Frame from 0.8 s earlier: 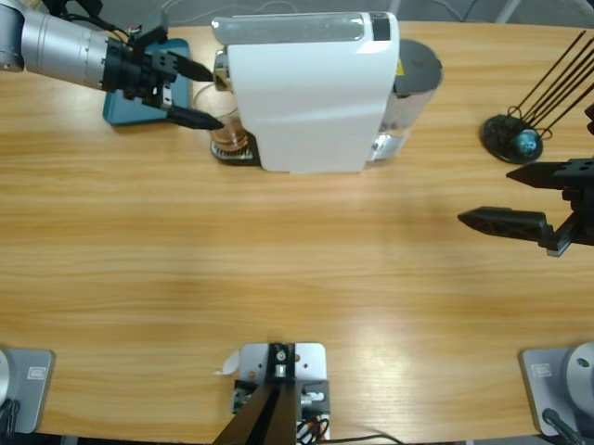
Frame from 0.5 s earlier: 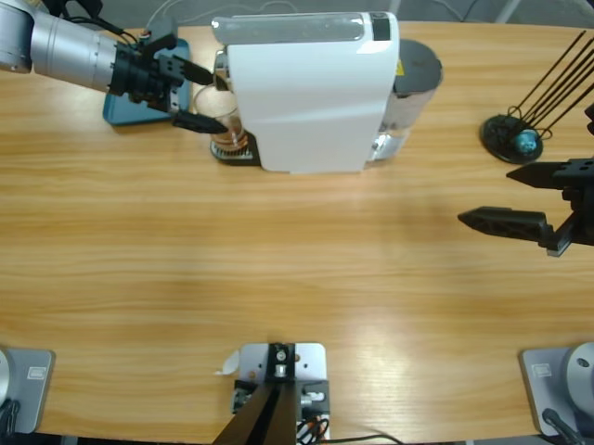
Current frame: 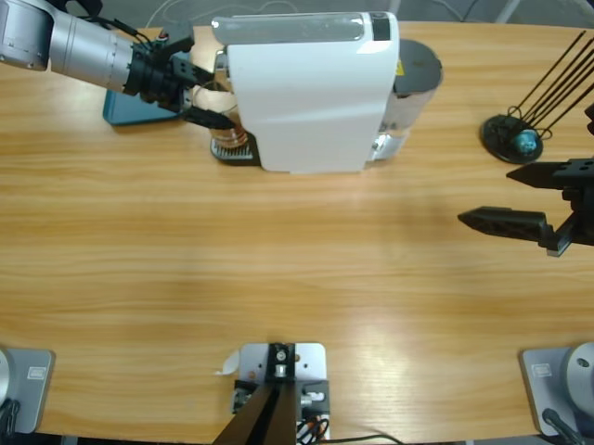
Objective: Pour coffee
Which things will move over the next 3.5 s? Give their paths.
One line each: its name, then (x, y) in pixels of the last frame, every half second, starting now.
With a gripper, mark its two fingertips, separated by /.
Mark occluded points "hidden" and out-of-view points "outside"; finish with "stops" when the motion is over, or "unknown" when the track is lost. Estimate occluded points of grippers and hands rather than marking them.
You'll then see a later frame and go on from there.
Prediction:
clear glass with coffee: (220, 115) (195, 117) (178, 100) (160, 82) (143, 65) stops
robot's left gripper: (217, 102)/(217, 102) (187, 105)/(187, 105) (109, 47)/(109, 47) (130, 47)/(130, 47) (120, 46)/(153, 63) (69, 11)/(109, 33) (15, 122)/(52, 164) outside/(24, 205)
robot's right gripper: (483, 219)/(530, 178) (483, 219)/(529, 178) (483, 219)/(529, 178) (483, 218)/(530, 178) (484, 218)/(530, 177) (484, 218)/(531, 177) (504, 230)/(550, 181) (538, 227)/(582, 171)

